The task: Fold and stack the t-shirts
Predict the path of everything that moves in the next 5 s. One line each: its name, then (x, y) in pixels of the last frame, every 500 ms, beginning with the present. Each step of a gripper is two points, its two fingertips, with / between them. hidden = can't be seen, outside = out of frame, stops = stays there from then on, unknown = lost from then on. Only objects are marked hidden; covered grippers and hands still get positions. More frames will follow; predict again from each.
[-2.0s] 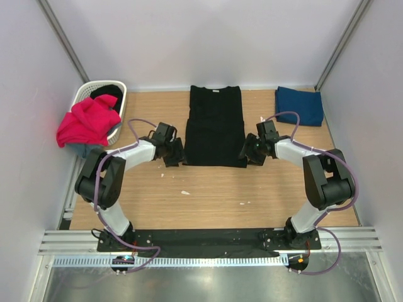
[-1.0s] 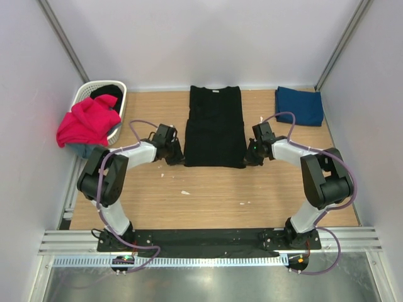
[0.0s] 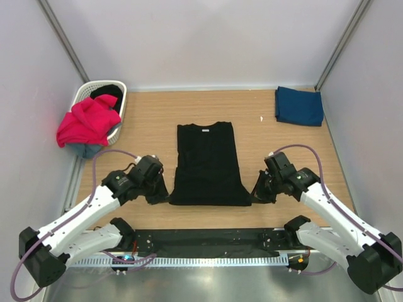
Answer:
black t-shirt: (208, 167) (206, 157) (204, 150) (205, 150) (201, 144) (198, 137) (198, 137) (198, 137) (198, 137) (198, 141) (198, 142)
robot's left gripper: (170, 199)/(171, 199) (167, 173)/(167, 173) (165, 150)/(166, 150) (167, 141)/(167, 140) (164, 131)/(165, 131) (152, 118)/(166, 111) (160, 124)/(175, 116) (165, 134)/(171, 131) (169, 126)/(171, 125) (165, 114)/(177, 111) (167, 124)/(168, 124)
robot's right gripper: (249, 200)/(249, 201) (247, 168)/(247, 168) (243, 143)/(243, 143) (240, 133)/(240, 133) (233, 124)/(233, 124) (231, 104)/(245, 110) (224, 105)/(238, 109) (221, 125)/(231, 126) (225, 146)/(226, 146) (223, 126)/(235, 129) (222, 120)/(223, 120)

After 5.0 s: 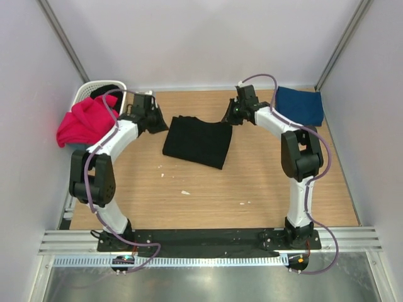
black t-shirt: (198, 142) (198, 142) (196, 142) (196, 142) (196, 142) (207, 138) (230, 124) (255, 111) (273, 104) (276, 101) (284, 98)
robot's left gripper: (168, 129)/(168, 129) (170, 150)/(171, 150) (163, 151)/(175, 147) (147, 131)/(168, 125) (141, 143)/(162, 138) (140, 144)/(162, 139) (139, 144)/(161, 139) (139, 141)/(161, 135) (139, 142)/(160, 136) (138, 148)/(159, 141) (138, 149)/(159, 142)
robot's right gripper: (222, 122)/(223, 122) (234, 131)/(234, 132) (228, 130)/(240, 135) (214, 146)/(231, 153) (215, 147)/(228, 153) (226, 145)/(226, 145) (257, 115)/(257, 115) (276, 94)/(276, 94) (293, 95)/(293, 95) (296, 90)/(296, 90) (303, 86)/(304, 86)

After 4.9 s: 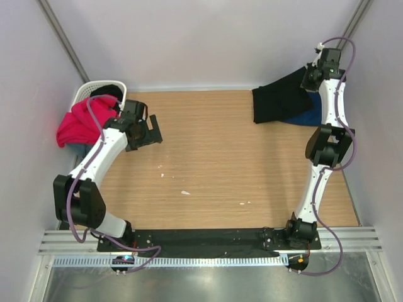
black t-shirt: (283, 98) (285, 97) (290, 97) (293, 99) (295, 103) stops
robot's left gripper: (138, 148)/(159, 141) (138, 149)/(159, 141) (138, 151)/(159, 143) (138, 151)/(159, 143) (140, 151)/(161, 143) (139, 145)/(160, 137) (127, 124)/(149, 116) (126, 160)/(146, 151) (127, 165)/(147, 155) stops
robot's right gripper: (302, 86)/(302, 86) (304, 85)/(304, 85) (308, 81)/(309, 81) (313, 82)/(314, 82) (319, 98)/(320, 98) (319, 95)/(341, 97) (319, 69)/(345, 76) (285, 144)/(302, 154) (281, 157)/(296, 169) (285, 147)/(301, 159) (286, 147)/(301, 159)

